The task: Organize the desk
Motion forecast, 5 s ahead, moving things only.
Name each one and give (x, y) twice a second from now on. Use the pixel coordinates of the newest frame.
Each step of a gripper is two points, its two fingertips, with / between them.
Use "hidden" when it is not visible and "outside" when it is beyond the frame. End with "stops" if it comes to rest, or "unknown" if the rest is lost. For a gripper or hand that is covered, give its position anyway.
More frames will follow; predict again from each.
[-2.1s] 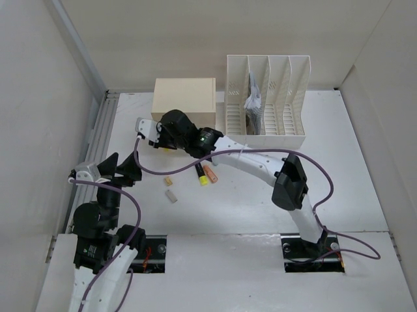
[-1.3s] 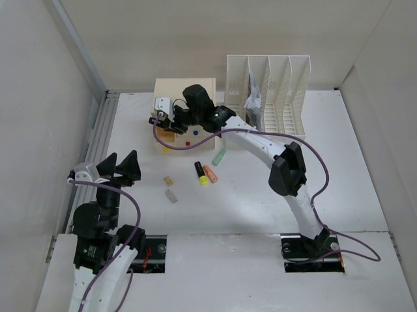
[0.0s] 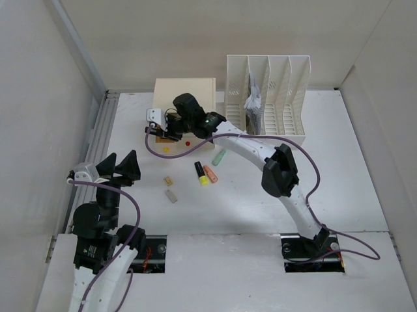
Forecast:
robot's right gripper: (160, 137)/(160, 131) (163, 140)/(163, 130) (160, 133)/(160, 132) (160, 132)/(160, 132) (157, 136)/(157, 136) (157, 135)/(157, 135) (157, 136)/(157, 136) (159, 136)/(159, 136) (160, 136)/(160, 136) (160, 140)/(160, 140) (161, 143)/(161, 143)

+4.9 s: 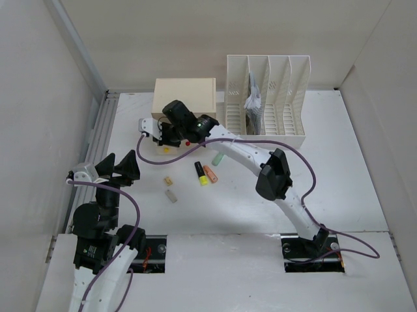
black and yellow highlighter: (201, 174) (201, 174) (201, 174) (201, 174) (201, 174) (201, 174) (201, 174) (201, 174) (201, 174) (201, 173) (188, 161)
robot's right gripper: (161, 143)/(161, 143) (160, 144)/(160, 144) (162, 145)/(162, 145) (166, 142)/(166, 133) (176, 123)/(176, 123) (205, 175)/(211, 164) (194, 175)/(201, 168) (195, 173)/(203, 166) (195, 176)/(202, 169) (194, 175)/(198, 171) (184, 165)/(186, 160)

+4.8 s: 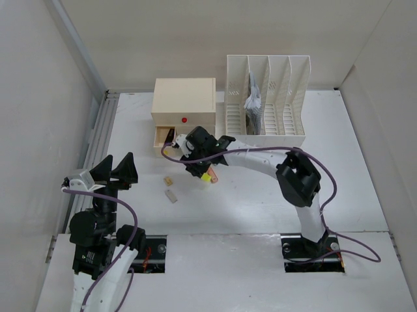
black and yellow highlighter: (199, 173) (168, 139) (167, 129) (160, 126) (153, 133) (156, 129) (165, 134) (168, 136) (169, 138) hidden hidden
robot's right gripper: (193, 174)/(195, 170) (167, 142)/(167, 135) (162, 138)/(162, 132) (155, 127)/(155, 122) (148, 133)/(150, 128) (152, 129)/(155, 124) (161, 139)/(165, 132) (160, 133)/(161, 132) (177, 159)/(177, 159) (171, 155)/(171, 155) (168, 148)/(168, 148)

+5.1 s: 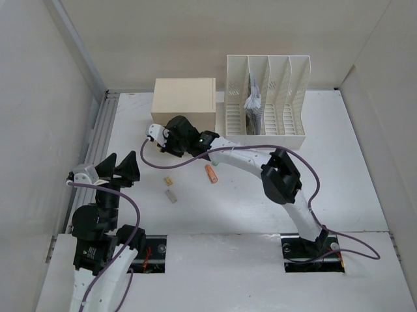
robot's left gripper: (115, 152)/(132, 150) (115, 152)/(133, 150) (115, 152)/(135, 150) (155, 154)/(156, 153) (181, 150)/(183, 147) (191, 139)/(194, 136) (193, 135)/(196, 131) (196, 133)/(198, 131) (195, 146)/(196, 144) (192, 157)/(198, 150) (158, 139)/(161, 139)
robot's right gripper: (168, 148)/(168, 148) (169, 135)/(169, 135) (169, 143)/(170, 139) (206, 105)/(207, 104) (233, 98)/(239, 89) (235, 100)/(240, 93) (238, 101)/(243, 94) (238, 103)/(243, 97) (236, 106)/(241, 99) (225, 127)/(226, 119) (213, 158)/(213, 158)

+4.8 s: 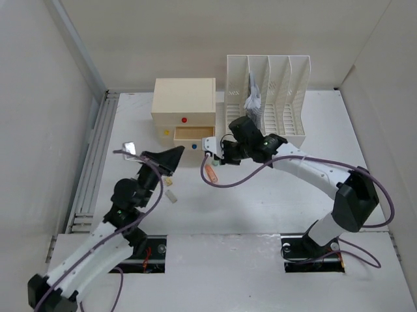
orange highlighter: (211, 174) (211, 174) hidden hidden hidden (200, 184) (194, 151) (188, 122) hidden hidden hidden
robot's left gripper: (181, 146)/(182, 146) (142, 145)/(152, 144) (131, 153)/(143, 152) (129, 154)/(141, 153) stops
robot's right gripper: (218, 159)/(218, 159) (205, 178)/(206, 174) (210, 175)/(214, 170) (209, 179)/(215, 172) (202, 181)/(207, 175) (201, 185)/(204, 181) (185, 158)/(186, 152) (189, 119)/(191, 114) (196, 125)/(198, 120) (198, 131)/(200, 123) (218, 128)/(218, 128)

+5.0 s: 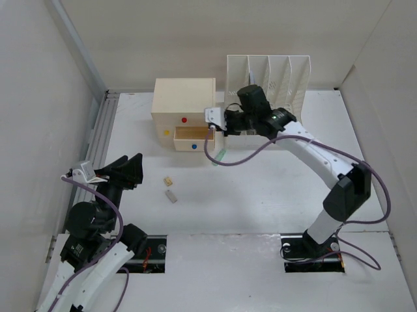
robot's right gripper: (215, 127)/(215, 127) (229, 152)/(229, 152) (213, 155)/(213, 155) (215, 150)/(215, 150) (216, 152)/(216, 152) (221, 158)/(221, 158) (220, 155)/(220, 155) (218, 157)/(218, 157) (222, 160)/(222, 160) (219, 163)/(217, 158) (227, 171)/(224, 166)

